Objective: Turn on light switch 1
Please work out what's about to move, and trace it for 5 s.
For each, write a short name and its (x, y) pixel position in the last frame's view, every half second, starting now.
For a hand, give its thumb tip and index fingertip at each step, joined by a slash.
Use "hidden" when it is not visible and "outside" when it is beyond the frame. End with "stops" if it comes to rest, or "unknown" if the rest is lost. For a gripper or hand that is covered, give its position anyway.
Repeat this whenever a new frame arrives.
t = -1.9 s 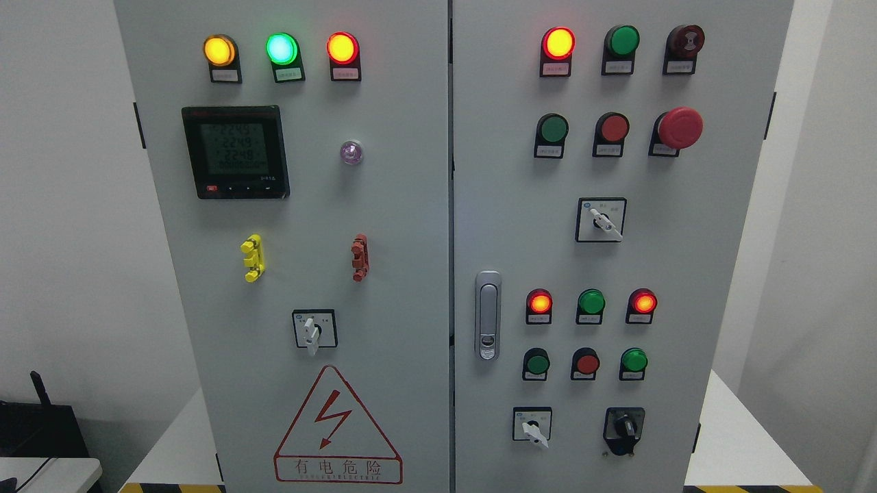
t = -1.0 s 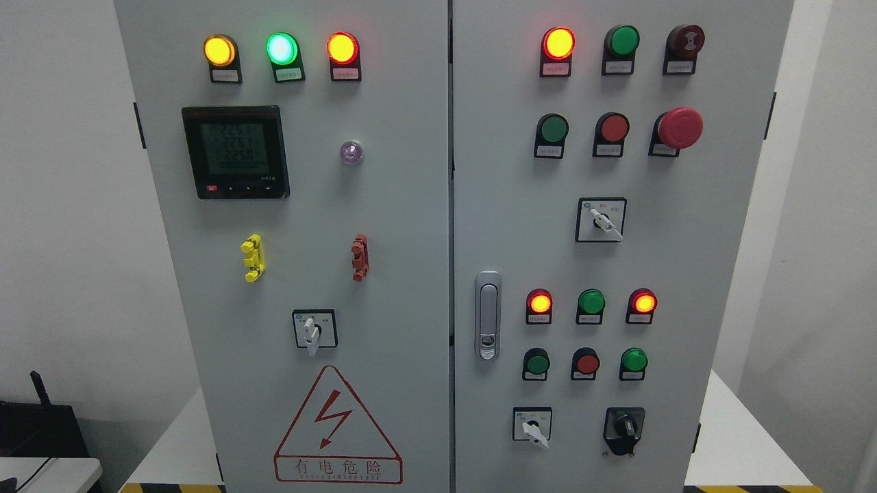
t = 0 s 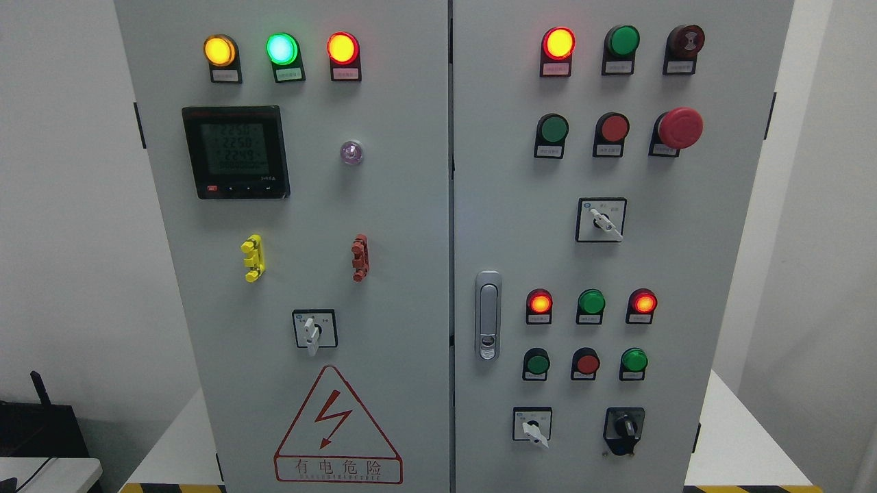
dark grey robot hand: outside outside outside outside outside outside outside (277, 492)/(273, 488) (301, 485)/(292, 479) (342, 474)/(324, 464) (352, 451)/(332, 445)

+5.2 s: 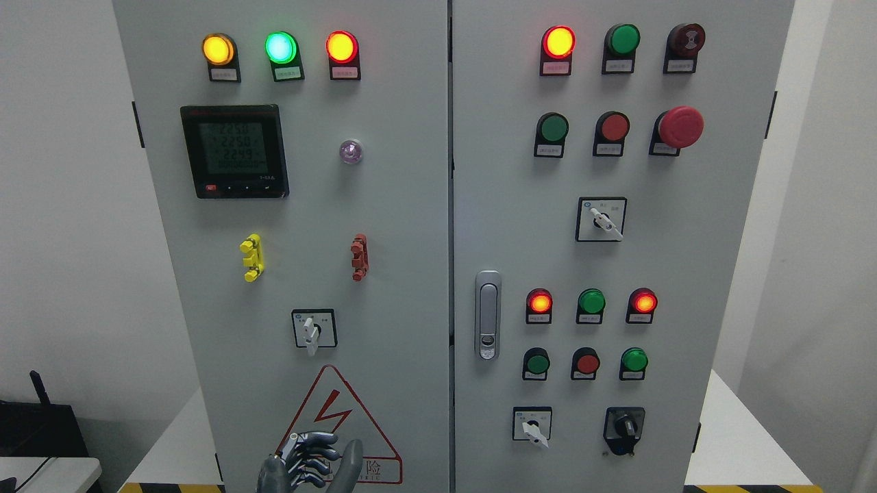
dark grey robot hand: (356, 441)/(336, 437) (356, 420)/(333, 419) (345, 402)/(318, 400) (332, 379)/(306, 381) (325, 364)/(302, 367) (322, 352)/(299, 357) (323, 344)/(301, 353) (326, 337)/(305, 348) (327, 333)/(307, 346) stops

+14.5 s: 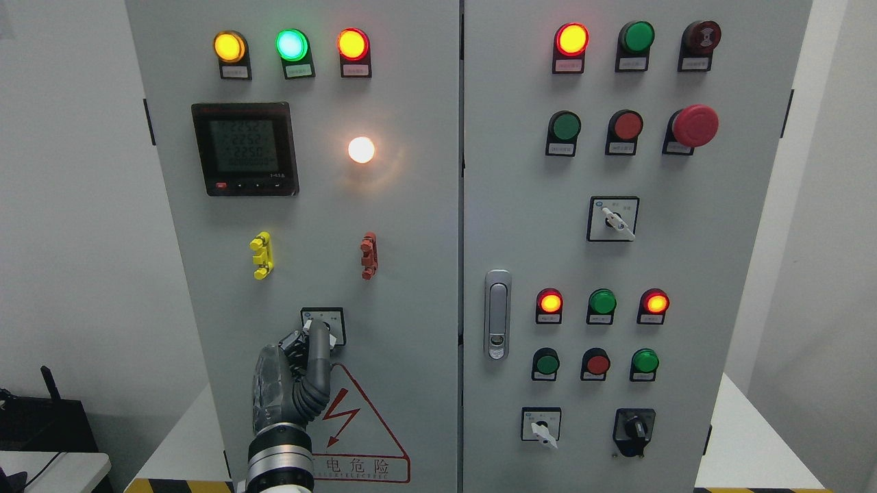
dark grey robot hand: (318, 320)/(308, 331) (317, 319)/(308, 331) (316, 318)/(307, 331) (315, 318)/(306, 333) (314, 319)/(305, 336) (314, 320)/(304, 340) (316, 324)/(305, 345) (318, 328)/(305, 351) (309, 357)/(295, 371) (292, 403)/(273, 410) (256, 475)/(227, 490)

